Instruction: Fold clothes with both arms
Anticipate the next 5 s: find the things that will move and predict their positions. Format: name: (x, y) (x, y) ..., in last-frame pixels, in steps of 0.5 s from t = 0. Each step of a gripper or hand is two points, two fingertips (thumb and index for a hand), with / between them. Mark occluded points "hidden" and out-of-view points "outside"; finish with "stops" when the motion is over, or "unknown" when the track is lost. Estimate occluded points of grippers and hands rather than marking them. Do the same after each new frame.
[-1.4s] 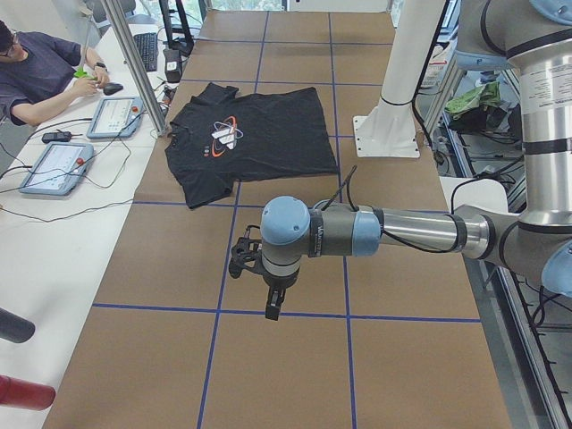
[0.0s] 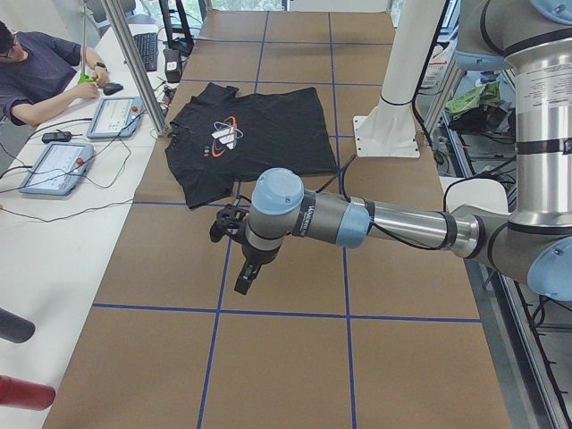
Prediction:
human hand on the left: (92, 83)/(98, 90) (92, 83)/(98, 90) (92, 83)/(98, 90) (92, 83)/(98, 90) (92, 83)/(98, 90) (92, 83)/(98, 90) (92, 83)/(98, 90) (92, 83)/(98, 90) (91, 83)/(98, 90) (89, 80)/(96, 86) (85, 73)/(91, 79)
robot's left gripper: (228, 277)/(247, 249) (204, 245)/(229, 223) (188, 218)/(210, 197) (188, 208)/(208, 188) (190, 207)/(211, 187) stops
robot's right gripper: (288, 2)/outside (276, 8)/(270, 1) (258, 19)/(253, 12) (235, 32)/(233, 25) (224, 53)/(224, 46) (219, 70)/(219, 63) (213, 79)/(214, 71) (213, 84)/(213, 77) (212, 85)/(212, 79) stops

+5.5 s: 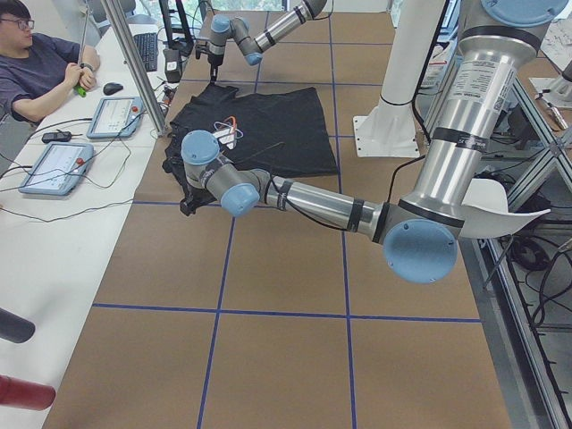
robot's left gripper: (193, 211)/(213, 191) (193, 211)/(213, 191) (193, 214)/(213, 194) (192, 217)/(212, 197) (192, 217)/(212, 198) (193, 217)/(213, 198) (193, 217)/(213, 198) (193, 217)/(213, 197) (192, 216)/(213, 197) (190, 208)/(206, 186) (182, 199)/(193, 177)
robot's right gripper: (212, 85)/(212, 84) (209, 81)/(209, 81) (212, 81)/(212, 81) (210, 89)/(210, 89) (210, 98)/(210, 98) (209, 107)/(209, 106) (208, 109)/(208, 109) (207, 111)/(207, 111) (204, 116)/(209, 107) (203, 104)/(207, 92) (218, 78)/(219, 68)

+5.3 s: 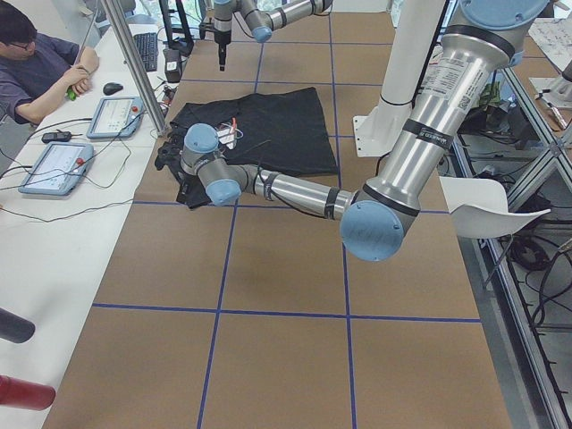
robot's left gripper: (182, 199)/(190, 177) (183, 205)/(190, 185) (185, 207)/(191, 189) (185, 208)/(189, 196) (186, 210)/(190, 199) (186, 210)/(189, 202) (188, 209)/(190, 202) (189, 205)/(190, 204) (188, 195)/(188, 194) (188, 168)/(189, 168) (206, 147)/(206, 147)
robot's right gripper: (227, 64)/(226, 54) (243, 42)/(240, 33) stops

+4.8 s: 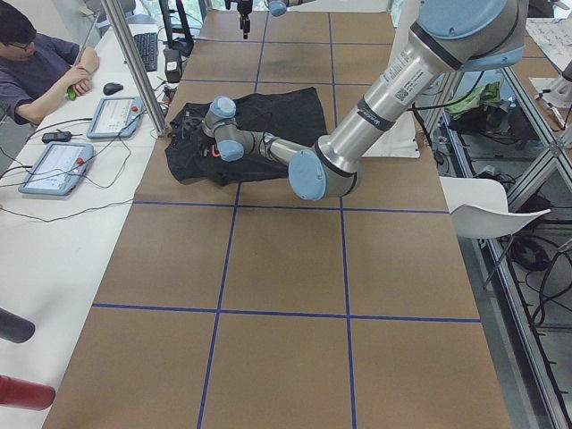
robot's left gripper: (201, 152)/(201, 151) (206, 141)/(206, 141) (203, 141)/(203, 140) (205, 140)/(204, 127) (220, 138)/(222, 120) (255, 142)/(258, 122) (299, 153)/(300, 133) (335, 166)/(332, 147) (342, 172)/(339, 155) (338, 172)/(336, 159) (336, 173)/(334, 163)
robot's right gripper: (246, 39)/(242, 30) (246, 39)/(243, 30) (246, 40)/(243, 31) (245, 42)/(242, 33) (248, 47)/(248, 38) (271, 56)/(272, 49) (295, 64)/(296, 57) (307, 64)/(307, 57) stops

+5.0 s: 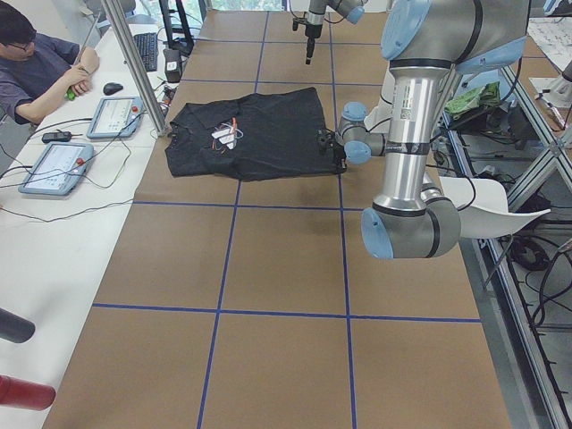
black printed T-shirt: (251, 137) (251, 137) (251, 137) (251, 137) (251, 137) (251, 137) (251, 137) (251, 136) (251, 136) (259, 134) (270, 130)
robot's left gripper: (336, 173)/(334, 163) (334, 171)/(334, 169) (333, 169)/(333, 169) (333, 167)/(333, 167) (333, 165)/(333, 165) (333, 165)/(333, 165) (333, 165)/(333, 165) (333, 165)/(333, 165) (333, 165)/(333, 165) (336, 159)/(336, 158) (348, 148)/(347, 148)
robot's right gripper: (307, 65)/(308, 57) (307, 64)/(308, 57) (308, 68)/(308, 60) (305, 79)/(305, 71) (307, 86)/(306, 79) (311, 89)/(310, 82) (313, 91)/(312, 87) (314, 92)/(312, 88) (313, 90)/(313, 89) (317, 84)/(317, 84) (338, 74)/(338, 74)

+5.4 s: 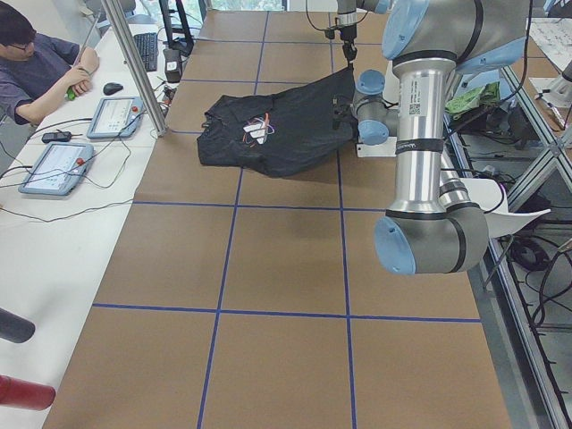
black printed T-shirt: (279, 128) (275, 129) (272, 129) (266, 129) (260, 128) (257, 128) (255, 128) stops
human hand on the left: (84, 66)/(90, 73) (84, 66)/(90, 73) (84, 66)/(90, 73) (61, 55)/(63, 58) (32, 41)/(27, 38) (28, 42)/(23, 38) (28, 45)/(23, 41) (28, 47)/(23, 43) (30, 44)/(22, 43) (31, 42)/(22, 44) (32, 40)/(21, 44)
human hand on the right: (72, 86)/(77, 94) (72, 86)/(77, 94) (72, 86)/(77, 94) (75, 85)/(81, 93) (79, 83)/(85, 92) (82, 83)/(88, 91) (85, 82)/(91, 91) stops
robot's left gripper: (357, 135)/(357, 135) (349, 125)/(349, 125) (311, 118)/(311, 118) (278, 117)/(278, 116) (257, 117)/(257, 117) (238, 127)/(238, 127) (230, 143)/(230, 143) (219, 152)/(219, 152) (217, 160)/(217, 160) stops
robot's right gripper: (354, 66)/(354, 66) (344, 54)/(344, 54) (315, 60)/(315, 60) (291, 65)/(291, 65) (273, 63)/(273, 63) (258, 62)/(258, 62) (247, 68)/(247, 68) (241, 73)/(241, 73) (240, 76)/(240, 76) (239, 80)/(239, 80) (239, 81)/(239, 81)

